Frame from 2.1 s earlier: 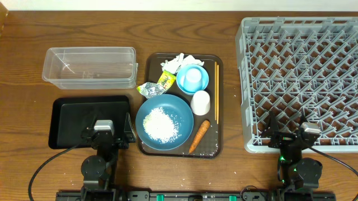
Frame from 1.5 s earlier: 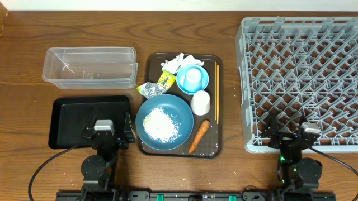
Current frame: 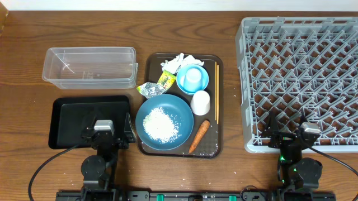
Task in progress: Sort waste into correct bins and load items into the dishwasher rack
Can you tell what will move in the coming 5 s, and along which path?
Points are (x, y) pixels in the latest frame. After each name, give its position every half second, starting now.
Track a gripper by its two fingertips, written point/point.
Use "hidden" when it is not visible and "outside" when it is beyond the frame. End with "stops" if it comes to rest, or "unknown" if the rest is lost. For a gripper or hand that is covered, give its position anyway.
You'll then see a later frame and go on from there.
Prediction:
robot's left gripper: (98, 114)/(128, 114) (98, 114)/(128, 114) (128, 110)/(151, 121) (134, 109)/(155, 119) (136, 104)/(158, 102) (149, 112)/(172, 107) (167, 112)/(195, 114) (172, 108)/(200, 111) (180, 112)/(205, 117) (177, 118)/(196, 121) (177, 127)/(194, 130)

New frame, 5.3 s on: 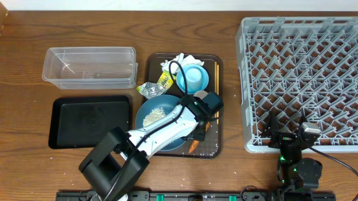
large blue plate: (164, 122) (164, 122) (164, 122) (161, 121) (158, 117) (151, 109) (123, 100) (104, 99) (99, 106) (92, 104) (91, 102)
pile of white rice: (161, 126) (161, 126) (161, 126) (157, 124) (155, 119) (149, 112) (125, 110) (107, 111) (98, 118) (92, 120) (91, 125)
robot's left gripper: (179, 132)/(196, 135) (181, 128)/(195, 130) (181, 129)/(193, 131) (185, 128)/(189, 129) (189, 122)/(189, 122) (180, 110)/(181, 110) (150, 87)/(151, 87) (120, 80)/(120, 80) (106, 86)/(107, 85) (90, 83)/(90, 83) (87, 84)/(87, 83)

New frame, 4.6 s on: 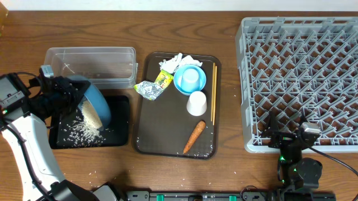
large blue plate: (91, 103) (92, 102) (93, 100) (95, 99) (93, 100) (98, 104) (106, 108) (115, 111) (128, 114) (142, 117) (156, 120)
pile of white rice: (90, 120) (92, 126) (94, 128) stops
robot's left gripper: (88, 83)/(89, 82) (88, 85)/(88, 84) (87, 85)/(87, 84) (88, 84)/(88, 84) (89, 86)/(89, 86) (91, 90)/(91, 90) (94, 90)/(94, 90) (116, 97)/(116, 97) (153, 107)/(154, 107) (182, 113)/(183, 113) (184, 118)/(187, 118)

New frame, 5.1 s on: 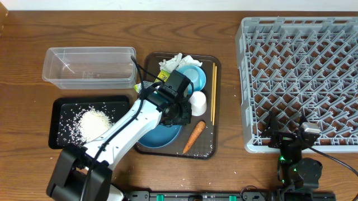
robot's left gripper: (184, 118)/(187, 118) (180, 115)/(194, 115) (182, 99)/(204, 101) (185, 93)/(209, 96) (164, 88)/(191, 89) (144, 91)/(171, 91) (171, 106)/(195, 115) (197, 117)/(216, 132) (197, 125)/(214, 138) (201, 128)/(216, 142) (197, 126)/(212, 140)

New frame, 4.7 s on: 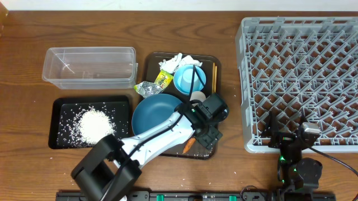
orange carrot: (195, 137) (195, 137) hidden hidden (191, 140) (191, 140) (200, 139) (161, 113) (109, 111) (86, 120) (83, 127)
robot's left gripper: (200, 127)/(215, 141) (197, 127)/(211, 142) (196, 128)/(210, 143) (195, 128)/(210, 142) (193, 134)/(205, 146) (198, 139)/(204, 145) (205, 135)/(210, 138) (170, 103)/(176, 105) (93, 101)/(98, 97) (80, 120)/(84, 115) (82, 124)/(91, 112)

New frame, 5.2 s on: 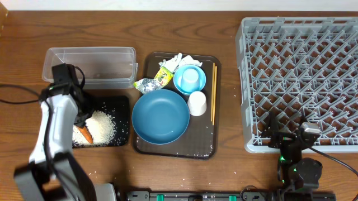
robot's left gripper: (84, 119)/(94, 105) (123, 98)/(124, 97) (159, 107)/(160, 107) (175, 125)/(176, 125) (182, 134)/(183, 134) (155, 108)/(169, 106) (66, 123)/(86, 101) (57, 141)/(68, 113) (63, 145)/(73, 117) stops
robot's right gripper: (272, 112)/(301, 116) (272, 112)/(301, 116) (272, 112)/(301, 116) (272, 112)/(301, 116) (272, 112)/(301, 116) (272, 112)/(301, 116) (272, 112)/(301, 116) (272, 111)/(301, 115) (267, 111)/(277, 109) (278, 115)/(291, 99) (238, 65)/(257, 64)

